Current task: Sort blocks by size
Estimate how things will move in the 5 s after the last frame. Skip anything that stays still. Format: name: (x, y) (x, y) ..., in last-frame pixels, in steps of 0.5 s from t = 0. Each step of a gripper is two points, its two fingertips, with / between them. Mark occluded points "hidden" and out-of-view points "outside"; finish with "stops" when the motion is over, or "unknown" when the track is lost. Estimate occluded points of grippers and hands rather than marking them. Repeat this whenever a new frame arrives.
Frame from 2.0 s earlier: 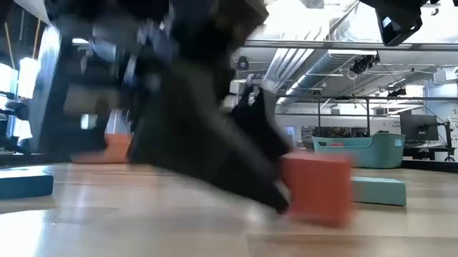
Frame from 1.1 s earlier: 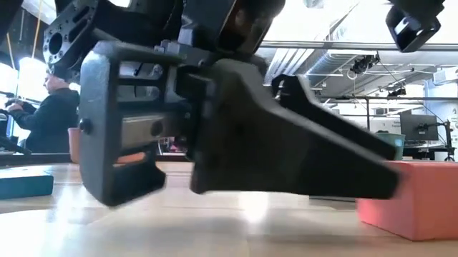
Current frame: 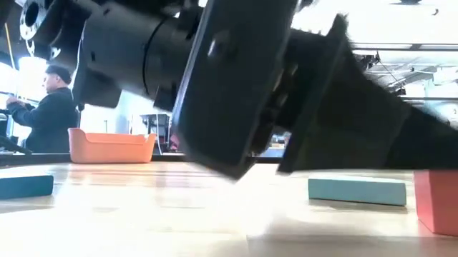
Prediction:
red cube block: (444, 202) (444, 202) (444, 202) (441, 120) hidden hidden hidden hidden hidden hidden hidden
robot's left gripper: (418, 150)/outside (436, 155)/outside (452, 174)/outside outside outside outside outside outside outside outside outside

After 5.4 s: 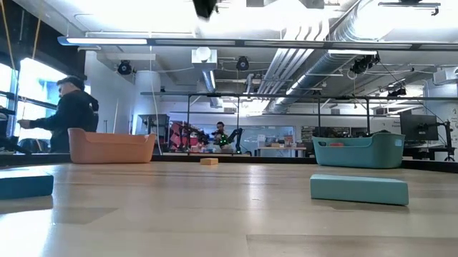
light teal flat block: (359, 190) (359, 190) (359, 190) (359, 190) (255, 125) (164, 79) (141, 96) hidden hidden hidden hidden
robot's left gripper: outside (378, 64)/(394, 48) (351, 171)/(366, 173) (331, 186)/(349, 193) (326, 161)/(336, 161) (165, 89)/(169, 91) (129, 107)/(134, 110) (122, 143)/(129, 147) (120, 113)/(132, 114) (153, 94)/(161, 84) (168, 97)/(178, 88)
robot's right gripper: outside outside outside outside outside (356, 48)/(346, 55) (295, 126)/(294, 117) (262, 128)/(266, 120) (224, 126)/(233, 124) (201, 145)/(211, 146) (263, 147)/(264, 146)

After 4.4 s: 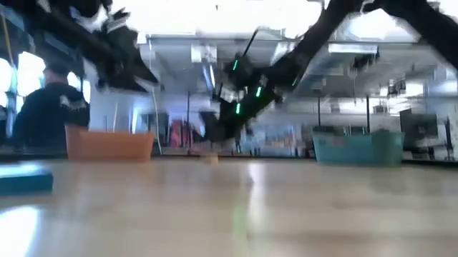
orange flat block: (209, 161) (209, 161) (212, 160) (218, 159) (219, 159) (219, 160) (218, 161) (213, 162) (206, 162) (198, 159) (189, 150)
robot's left gripper: (147, 96)/(157, 88) (161, 93)/(170, 83) (203, 128)/(217, 127) (207, 156)/(219, 156) (208, 150)/(219, 151) (221, 136)/(219, 140) (217, 158)/(213, 162) (196, 165)/(194, 165) (190, 143)/(190, 143) (195, 147)/(195, 149) (198, 165)/(196, 170)
robot's right gripper: (200, 142)/(211, 143) (238, 140)/(239, 140) (284, 122)/(285, 122) (280, 118)/(281, 118) (281, 110)/(281, 110) (279, 109)/(280, 110) (279, 109)/(280, 110) (280, 110)/(281, 110) (286, 113)/(286, 113) (286, 111)/(287, 111) (284, 109)/(284, 109)

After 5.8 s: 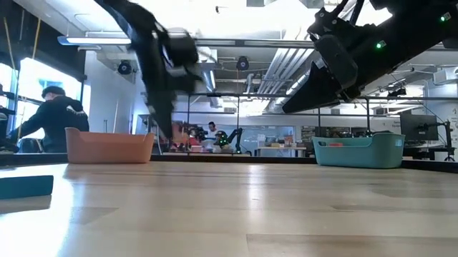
orange flat block: (176, 136) (136, 110) (116, 137) hidden hidden hidden hidden hidden hidden hidden hidden
dark blue flat block: (24, 184) (24, 184) (24, 184) (24, 184) (24, 184) (24, 184) (25, 183) (123, 140) (154, 109) hidden hidden
robot's left gripper: (172, 143)/(172, 144) (127, 107)/(129, 108) (112, 134)/(118, 138) (136, 110)/(139, 105) (75, 82)/(36, 68) (49, 149)/outside (52, 205)/outside (103, 187)/(88, 189) (164, 106)/(166, 108) (125, 124)/(131, 128) (150, 116)/(159, 115)
robot's right gripper: (284, 110)/(285, 110) (284, 111)/(285, 111) (282, 111)/(282, 111) (278, 109)/(278, 109) (270, 95)/(271, 95) (257, 85)/(258, 85) (257, 84)/(257, 85) (276, 69)/(276, 69) (295, 48)/(295, 48) (297, 52)/(297, 53) (315, 43)/(315, 44)

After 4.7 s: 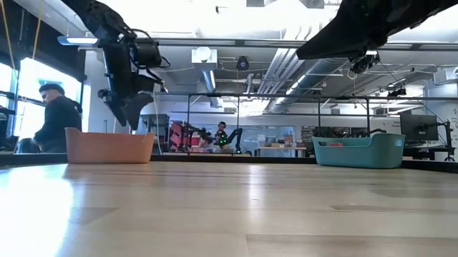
robot's left gripper: (124, 125)/(133, 129) (172, 96)/(177, 90) (165, 39)/(163, 28) (133, 43)/(129, 31) (120, 60)/(113, 46) (121, 52)/(111, 38) (122, 62)/(112, 48) (122, 64)/(113, 50) (122, 65)/(113, 49) stops
robot's right gripper: (298, 54)/(298, 55) (324, 54)/(324, 55) (302, 49)/(302, 50) (342, 40)/(341, 41) (353, 20)/(352, 21) (346, 11)/(345, 12) (358, 13)/(357, 14) (371, 45)/(370, 46) (383, 54)/(382, 55) stops

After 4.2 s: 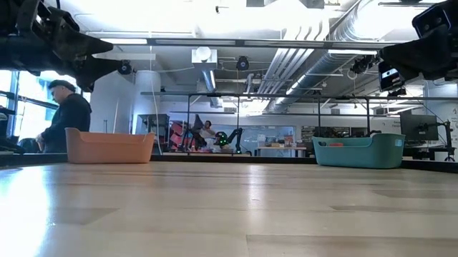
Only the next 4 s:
robot's left gripper: (122, 65)/(113, 49) (122, 65)/(113, 49) (106, 51)/(82, 38) (120, 70)/(108, 62) stops
robot's right gripper: (383, 54)/(382, 55) (383, 55)/(382, 55) (383, 55)/(381, 55) (372, 62)/(371, 62) stops

